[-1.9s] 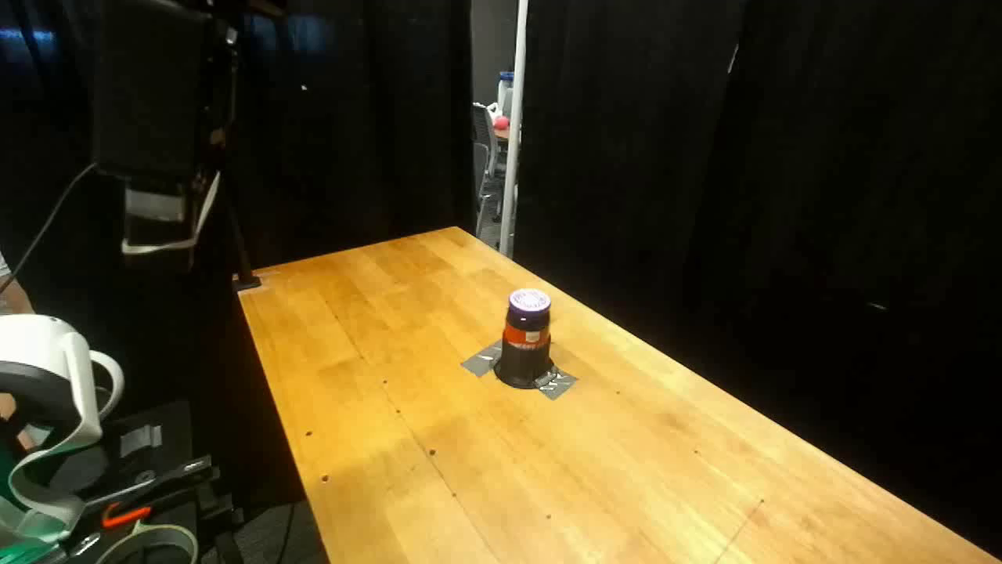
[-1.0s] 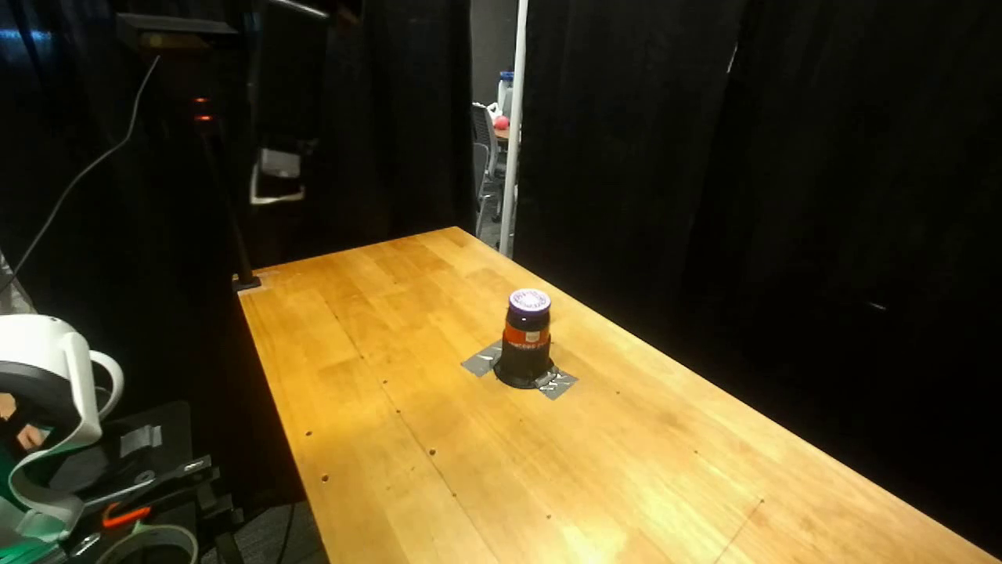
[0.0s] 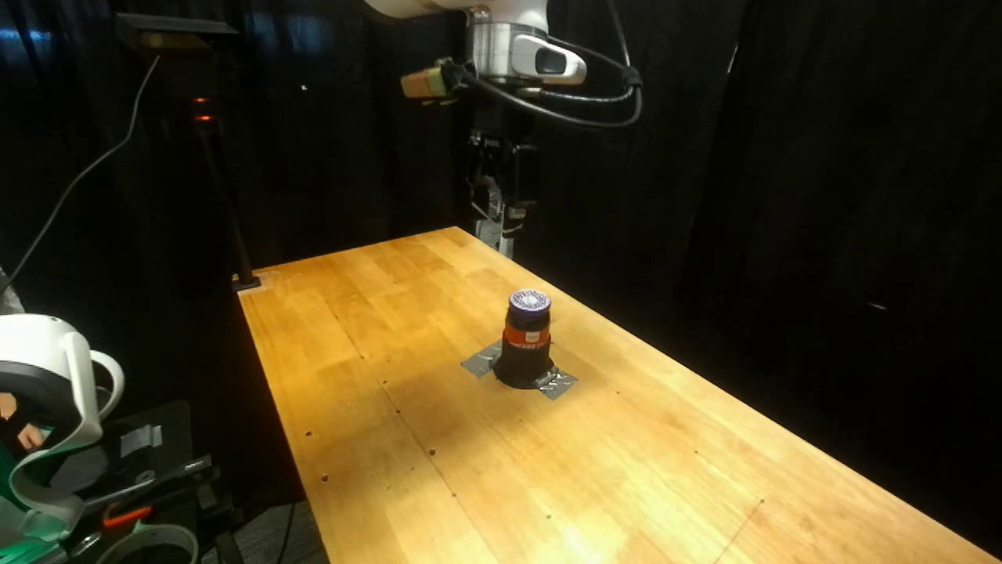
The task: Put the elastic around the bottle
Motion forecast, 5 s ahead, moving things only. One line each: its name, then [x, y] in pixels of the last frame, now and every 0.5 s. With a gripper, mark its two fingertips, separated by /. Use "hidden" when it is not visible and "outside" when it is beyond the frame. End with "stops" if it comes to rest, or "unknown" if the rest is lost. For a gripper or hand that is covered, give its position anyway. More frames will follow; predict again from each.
white elastic band: [495, 216] [517, 253] [535, 280] [546, 296] [542, 301] [536, 303] [537, 306] [539, 309] [540, 316] stops
gripper: [513, 237]/[483, 220] [535, 273]/[506, 253] [552, 300]/[525, 278] [561, 313]/[535, 289] [556, 322]/[531, 298] [545, 325]/[519, 300] [552, 323]/[526, 297] [551, 328]/[525, 302] [551, 336]/[527, 310] [551, 339]/[528, 313] [557, 341]/[536, 315]

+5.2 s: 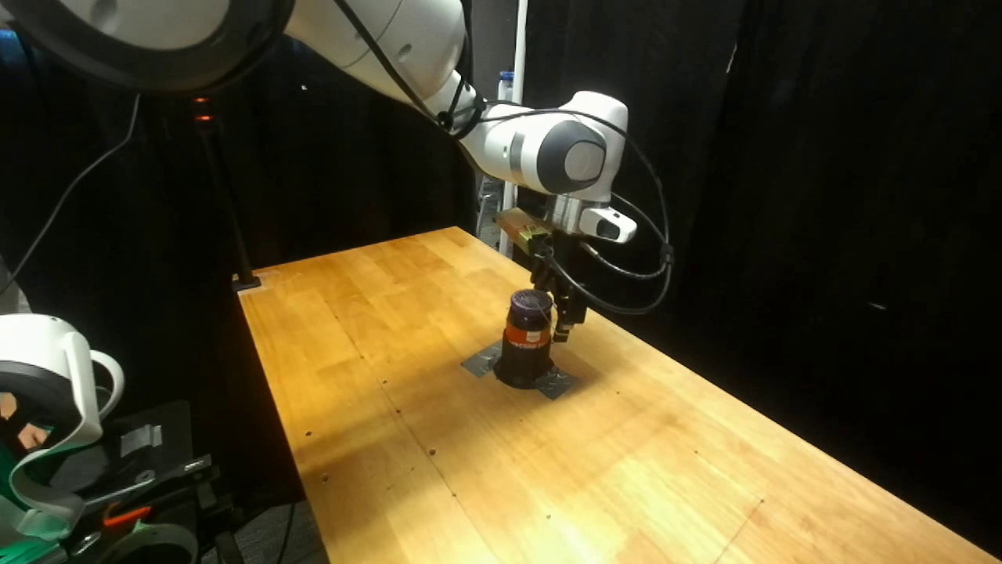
white elastic band: [545, 321] [546, 321] [546, 321] [542, 320] [532, 307] [509, 320] [509, 325] [509, 326] [504, 315] [506, 311] [512, 319]
gripper: [560, 342]/[539, 315] [560, 343]/[540, 316] [562, 341]/[543, 314] [557, 341]/[537, 315] [542, 330]/[523, 303] [508, 346]/[490, 317] [499, 355]/[484, 328] [483, 352]/[478, 343] [472, 331]/[470, 328] [478, 304]/[476, 301] [494, 319]/[492, 316]

